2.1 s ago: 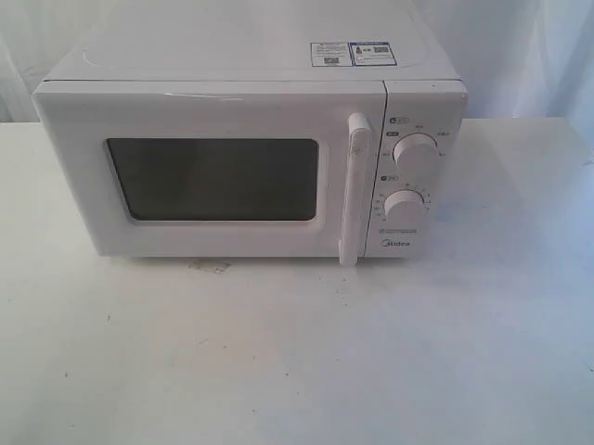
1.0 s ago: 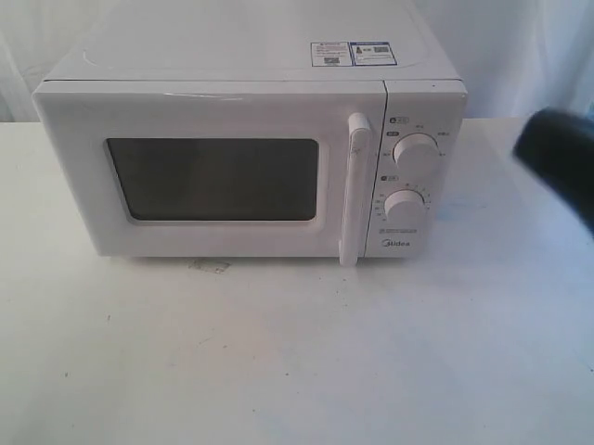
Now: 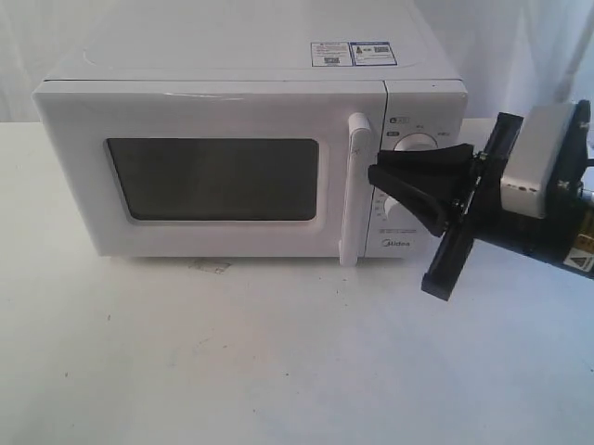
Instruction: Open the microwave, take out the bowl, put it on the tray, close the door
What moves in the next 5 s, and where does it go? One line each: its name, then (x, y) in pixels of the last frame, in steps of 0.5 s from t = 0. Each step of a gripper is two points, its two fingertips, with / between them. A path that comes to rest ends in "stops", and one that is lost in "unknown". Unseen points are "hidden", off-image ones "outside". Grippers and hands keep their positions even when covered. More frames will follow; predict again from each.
right gripper: (370, 174)/(379, 158) (356, 198)/(387, 150) (351, 193)/(381, 147) (342, 187)/(374, 143) (327, 184)/(363, 146) (320, 184)/(359, 150) (317, 177)/(357, 146) (320, 166)/(356, 145) (325, 155)/(355, 144) (332, 149)/(355, 143) (334, 148)/(355, 143)

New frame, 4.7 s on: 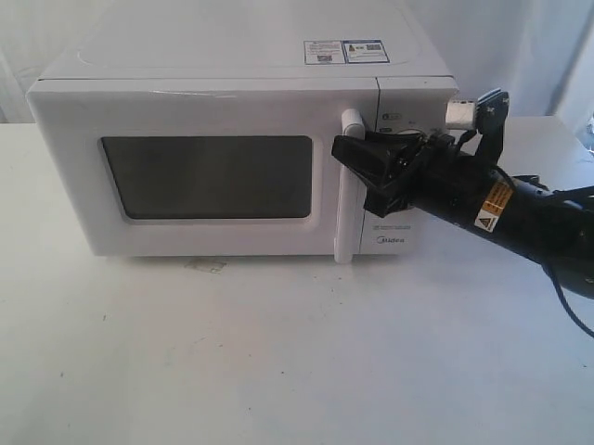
white microwave door: (212, 165) (212, 165) (212, 165) (212, 165) (212, 166) (212, 166) (212, 167) (207, 187) (201, 204) (173, 233) (108, 281)
right gripper: (334, 147)/(355, 143) (334, 148)/(355, 143) (333, 148)/(355, 144) (332, 148)/(354, 144) (331, 149)/(353, 144) (330, 149)/(353, 145) (329, 149)/(353, 145) (299, 195)/(318, 186) (276, 236)/(290, 222) (281, 274)/(295, 249) (292, 330)/(305, 291)

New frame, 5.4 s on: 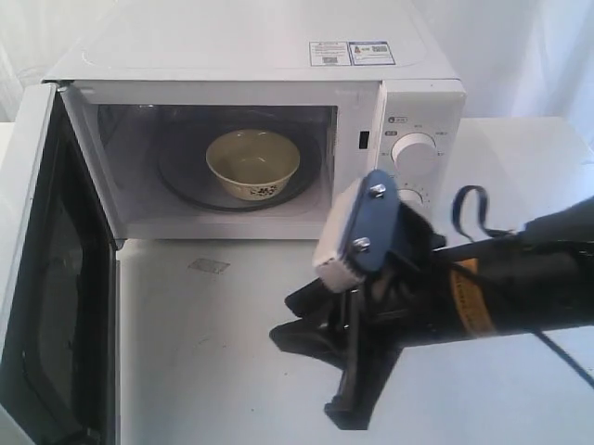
cream ceramic bowl: (252, 164) (252, 164) (252, 164) (252, 164) (252, 164) (254, 159) (234, 163) (190, 269) (246, 335) (377, 329) (482, 328)
right gripper: (272, 336)/(287, 301) (227, 261)/(243, 250) (221, 190)/(252, 185) (226, 176)/(258, 176) (228, 165)/(234, 185) (234, 164)/(236, 178) (206, 176)/(209, 184) (150, 304)/(166, 285) (205, 378)/(224, 354) (334, 360)/(350, 340) (438, 347)/(451, 332)

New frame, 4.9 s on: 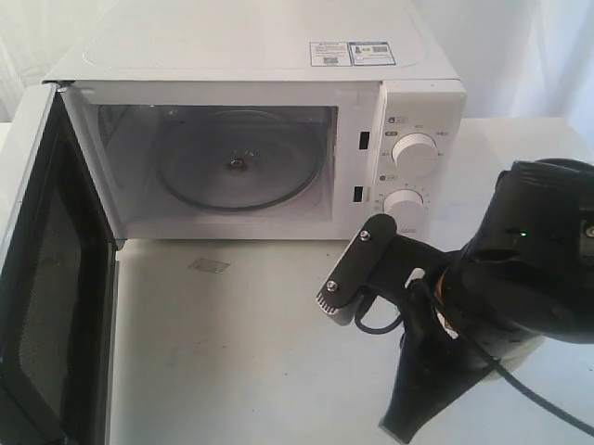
white microwave door: (56, 276) (56, 276) (56, 276) (56, 276) (56, 276) (56, 276) (56, 276) (56, 276) (56, 276) (56, 276) (130, 276)
cream ceramic bowl: (481, 324) (488, 341) (495, 351) hidden hidden hidden hidden hidden hidden hidden hidden
right gripper: (438, 345)/(451, 329) (439, 357)/(453, 342) (440, 367)/(459, 349) (406, 357)/(421, 341) (362, 342)/(372, 329) (319, 327)/(323, 317) (326, 330)/(329, 319) (345, 336)/(350, 324) (365, 343)/(370, 330) (364, 343)/(369, 330) (356, 348)/(362, 334)

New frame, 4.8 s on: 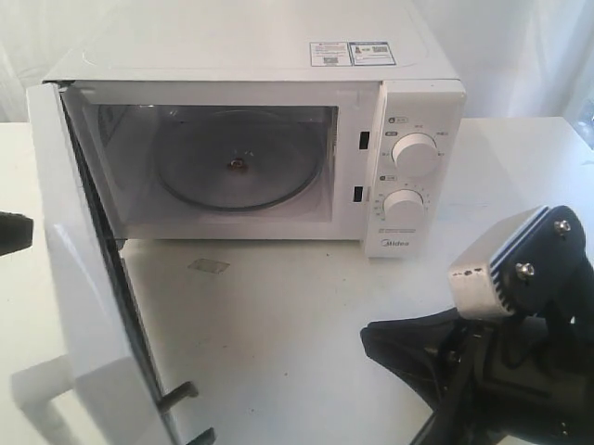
white microwave door: (100, 289) (175, 257) (208, 221) (219, 185) (218, 173) (218, 173) (217, 169) stops
left gripper: (31, 235)/(31, 225) (84, 158)/(82, 148) (140, 162)/(139, 154) (162, 149)/(162, 140) (156, 177)/(156, 168) (160, 200)/(160, 190) (162, 206)/(162, 196) stops
right gripper: (364, 342)/(369, 329) (344, 356)/(351, 341) (266, 429)/(274, 408) (197, 389)/(207, 364) (266, 185)/(276, 181) (311, 165)/(321, 163) (300, 153)/(310, 152) (308, 153)/(318, 152) (309, 178)/(320, 176) (251, 249)/(262, 245) (334, 235)/(347, 232)

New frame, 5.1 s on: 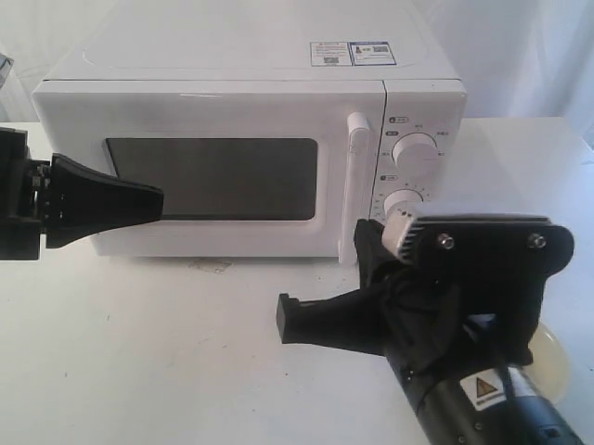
left gripper: (162, 208)/(162, 197) (162, 208)/(162, 197) (162, 208)/(162, 197) (162, 208)/(162, 197) (162, 208)/(162, 197) (161, 207)/(161, 197) (161, 207)/(161, 197) (161, 207)/(161, 197) (161, 207)/(161, 197) (106, 169)/(105, 156) (50, 244)/(46, 229)
right gripper: (358, 228)/(371, 224) (361, 194)/(373, 181) (532, 233)/(544, 215) outside outside outside outside outside outside outside outside

